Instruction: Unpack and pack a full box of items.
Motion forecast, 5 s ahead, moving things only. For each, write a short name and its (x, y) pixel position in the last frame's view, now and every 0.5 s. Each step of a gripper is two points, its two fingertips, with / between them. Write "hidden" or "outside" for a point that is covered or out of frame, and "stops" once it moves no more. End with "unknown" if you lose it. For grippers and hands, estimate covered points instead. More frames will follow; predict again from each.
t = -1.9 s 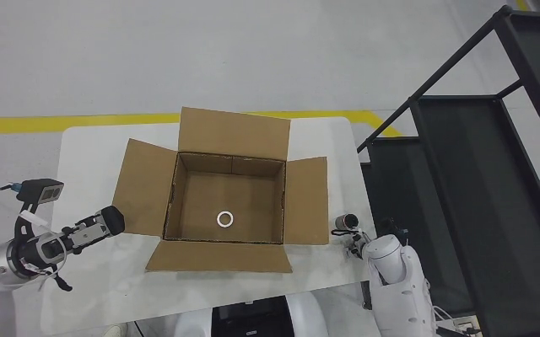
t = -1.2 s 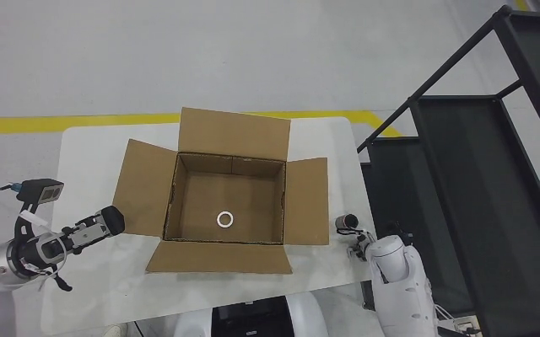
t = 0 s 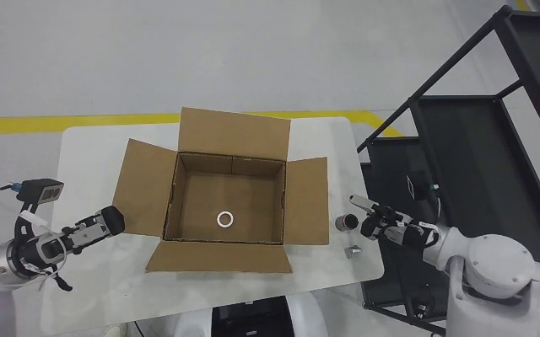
robot's right gripper: (352, 196)/(365, 225) (285, 183)/(314, 204) (237, 207)/(282, 222) (236, 207)/(281, 223) (203, 214)/(254, 217) (188, 208)/(237, 213) (188, 206)/(237, 211) (202, 209)/(248, 213) (216, 211)/(253, 215) (224, 214)/(247, 216) (224, 217)/(239, 218)

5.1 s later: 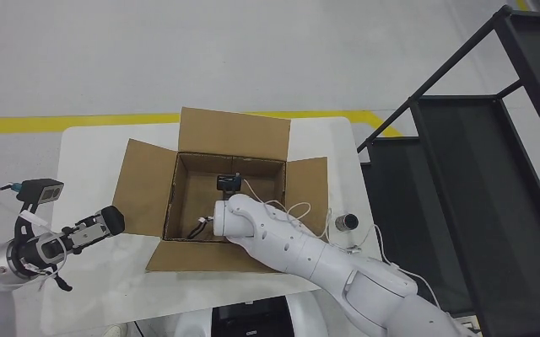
silver metal ring: hidden hidden (230, 205) (275, 206) (296, 210) (321, 212) (357, 208) (368, 217) (356, 234) (339, 246) (332, 249)
robot's right gripper: (226, 218)/(234, 218) (225, 213)/(226, 213) (232, 204)/(232, 204) (285, 207)/(286, 207) (314, 214)/(315, 214) (314, 214)/(315, 214) (366, 206)/(367, 207) (369, 218)/(369, 218) (359, 236)/(359, 237) (340, 248)/(340, 248) (333, 249)/(334, 249)

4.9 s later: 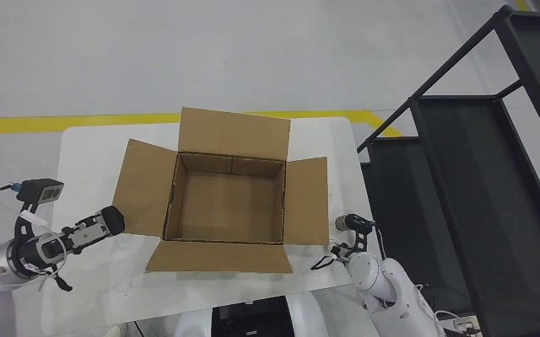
robot's right gripper: (336, 248)/(336, 249) (330, 249)/(331, 250) (330, 248)/(331, 248) (330, 251)/(330, 252) (316, 246)/(350, 258) (329, 254)/(337, 251) (345, 241)/(345, 238) (328, 245)/(350, 251) (328, 262)/(353, 261) (314, 250)/(347, 254) (314, 249)/(347, 254)

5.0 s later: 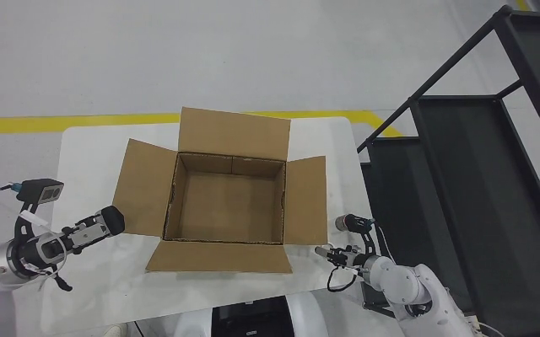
silver metal ring: (327, 249) (327, 249) (327, 249) (327, 249) (329, 249) (338, 246) (352, 246) (344, 235) (310, 220) (291, 211) (282, 206)
robot's right gripper: (314, 249)/(347, 254) (319, 244)/(350, 252) (323, 244)/(346, 250) (326, 245)/(341, 249) (328, 247)/(337, 250) (340, 246)/(341, 246) (351, 244)/(352, 244) (341, 231)/(341, 230) (299, 216)/(300, 216) (296, 212)/(297, 212) (296, 212)/(297, 212)

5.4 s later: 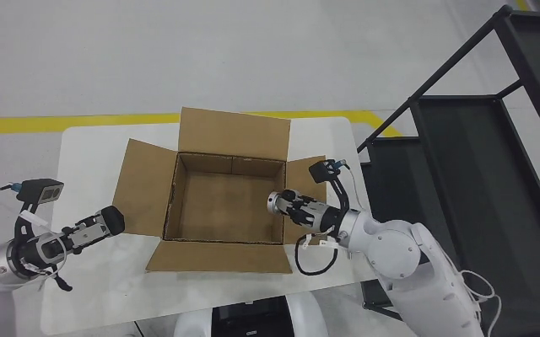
silver metal ring: (274, 202) (267, 200) (267, 200) (253, 199) (239, 198) (227, 198) hidden hidden (224, 206) stops
robot's right gripper: (276, 201)/(277, 200) (270, 198)/(271, 198) (270, 198)/(271, 198) (250, 199)/(251, 199) (239, 198)/(239, 198) (230, 195)/(230, 195) (214, 202)/(215, 202) (196, 203)/(228, 191) (185, 199)/(235, 180) (258, 190)/(300, 179) (334, 179)/(368, 190)

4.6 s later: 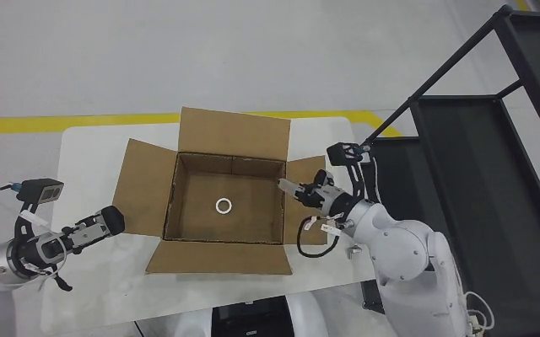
robot's right gripper: (277, 184)/(317, 179) (342, 187)/(375, 200) (350, 221)/(389, 236) (339, 243)/(385, 251) (331, 243)/(376, 249) (331, 243)/(376, 249) (331, 243)/(376, 249) (331, 243)/(376, 249) (332, 244)/(373, 254) (330, 242)/(368, 255) (343, 248)/(352, 252)

